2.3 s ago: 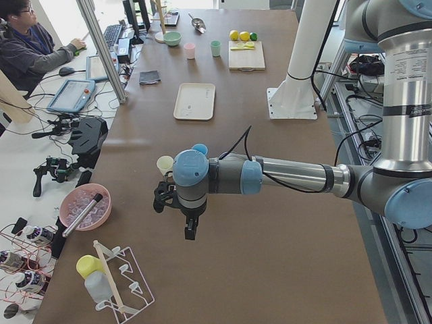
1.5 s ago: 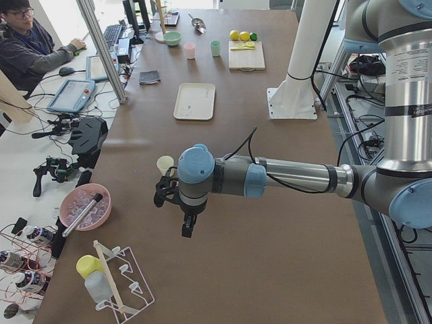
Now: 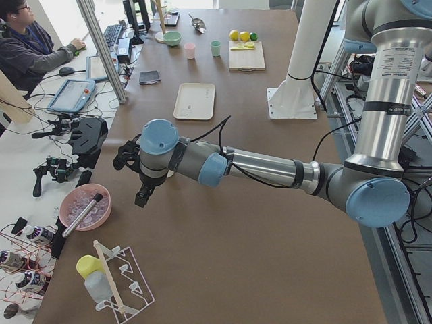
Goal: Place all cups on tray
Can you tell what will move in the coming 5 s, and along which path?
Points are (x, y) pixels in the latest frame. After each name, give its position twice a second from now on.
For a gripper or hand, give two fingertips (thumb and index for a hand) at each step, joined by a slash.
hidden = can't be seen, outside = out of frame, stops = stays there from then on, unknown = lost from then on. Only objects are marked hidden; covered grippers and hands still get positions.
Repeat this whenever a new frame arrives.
cream cup: (165, 166) (165, 166) (165, 166) (165, 166) (165, 166) (165, 166) (169, 153) (176, 132) (183, 111) (185, 104) (185, 104)
hand on the left: (82, 42)/(86, 46) (82, 42)/(86, 46) (82, 42)/(86, 46) (82, 42)/(86, 46) (82, 42)/(86, 46) (82, 42)/(86, 46) (71, 38)/(74, 42) (54, 32)/(54, 35) (36, 26)/(34, 28) (30, 24)/(27, 26) (30, 24)/(28, 26)
robot's left gripper: (144, 202)/(157, 180) (144, 182)/(157, 161) (153, 179)/(161, 160) (159, 182)/(166, 165) (159, 182)/(166, 167) (165, 181)/(169, 174) (163, 168)/(164, 168) (169, 138)/(169, 137) (181, 110)/(182, 110) (184, 111)/(184, 110) (181, 112)/(183, 102)
robot's right gripper: outside (200, 8)/(200, 3) (196, 21)/(197, 16) stops

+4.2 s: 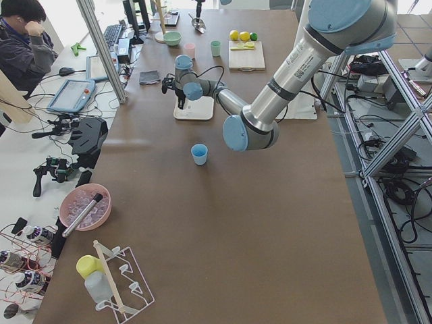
green cup: (215, 48) (215, 48) (215, 48) (215, 48) (215, 48) (215, 48) (215, 48) (214, 51) (210, 62) (207, 72) (206, 81)
robot's left gripper: (181, 110)/(182, 109) (186, 112)/(186, 109) (174, 109)/(177, 97) (158, 114)/(163, 99) (150, 132)/(158, 117) (150, 134)/(159, 119) (150, 134)/(159, 119) (151, 134)/(160, 120) (151, 135)/(160, 121) (152, 140)/(161, 125) (153, 141)/(161, 126)
robot's right gripper: (197, 24)/(198, 18) (198, 24)/(198, 18) (198, 23)/(199, 18) (207, 25)/(209, 19) (214, 36)/(215, 30) (213, 45)/(213, 38) (215, 49)/(214, 43) (214, 49)/(214, 48) (208, 55)/(208, 55) (207, 72)/(207, 72) (206, 82)/(206, 81)

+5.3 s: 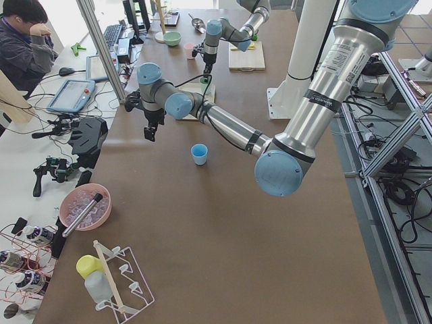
blue cup: (199, 154) (199, 154) (199, 154) (199, 154) (199, 154) (200, 152) (201, 148) (201, 125) (201, 103) stops
hand on the left: (36, 27)/(32, 30) (39, 26)/(36, 28) (37, 25)/(34, 28) (36, 25)/(35, 27) (34, 25)/(36, 26) (29, 32)/(32, 33) (20, 49)/(23, 51) (28, 64)/(31, 67) (36, 79)/(38, 82) outside outside
hand on the right: outside outside outside outside outside outside (45, 56)/(45, 62) (45, 59)/(45, 65) (44, 62)/(45, 68) (52, 57)/(54, 61) (61, 50)/(64, 54)
robot's left gripper: (153, 141)/(161, 126) (157, 144)/(165, 129) (183, 154)/(189, 138) (194, 164)/(199, 148) (194, 168)/(200, 153) (199, 167)/(202, 157) (199, 156)/(199, 156) (193, 134)/(193, 134) (199, 111)/(199, 111) (200, 108)/(200, 107) (195, 106)/(196, 98)
robot's right gripper: (205, 83)/(207, 80) (197, 70)/(201, 64) (188, 47)/(191, 41) (188, 35)/(190, 29) (190, 32)/(191, 26) (190, 33)/(192, 26) (192, 32)/(193, 25) stops

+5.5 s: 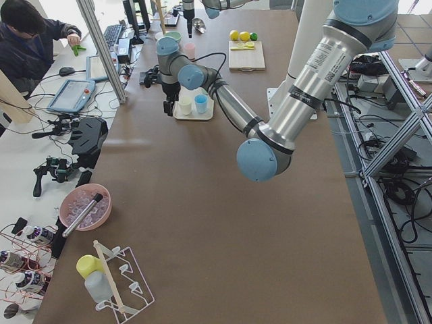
pink cup: (190, 51) (190, 51) (189, 51) (186, 52) (186, 64) (187, 75) (187, 78) (187, 82) stops
hand on the right: (70, 44)/(75, 46) (71, 44)/(75, 46) (68, 40)/(71, 42) (41, 17)/(39, 11) outside outside outside outside outside outside (47, 6)/(43, 1)
robot's left gripper: (171, 115)/(177, 102) (163, 132)/(171, 118) (162, 133)/(171, 119) (163, 133)/(171, 119) (163, 134)/(171, 120) (163, 135)/(171, 121) (163, 135)/(171, 121) (165, 141)/(173, 126) (157, 155)/(165, 139) (149, 179)/(160, 160) (163, 220)/(173, 196)
robot's right gripper: (190, 39)/(191, 32) (190, 48)/(190, 41) (191, 53)/(191, 49) (189, 52)/(189, 51) (186, 64)/(186, 63) (189, 77)/(189, 77) (187, 80)/(189, 76) (181, 71)/(184, 64) (186, 42)/(187, 35) (200, 11)/(199, 6) (214, 0)/outside

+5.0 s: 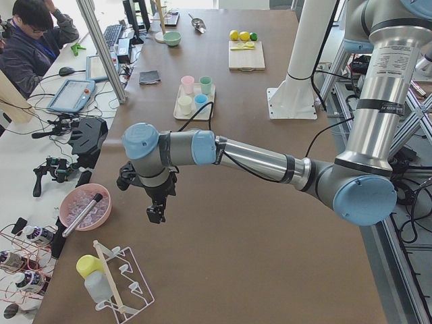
robot's left gripper: (162, 220)/(172, 196) (177, 242)/(186, 217) (179, 247)/(187, 222) (180, 245)/(188, 220) (182, 242)/(191, 217) (183, 241)/(192, 216) (183, 241)/(192, 216) (182, 239)/(191, 215) stops
robot's right gripper: (214, 0)/outside (219, 3)/outside (220, 5)/outside (220, 6)/(219, 1) (220, 6)/(219, 1) (219, 7)/(218, 1) (218, 8)/(217, 2) (218, 10)/(216, 4) stops

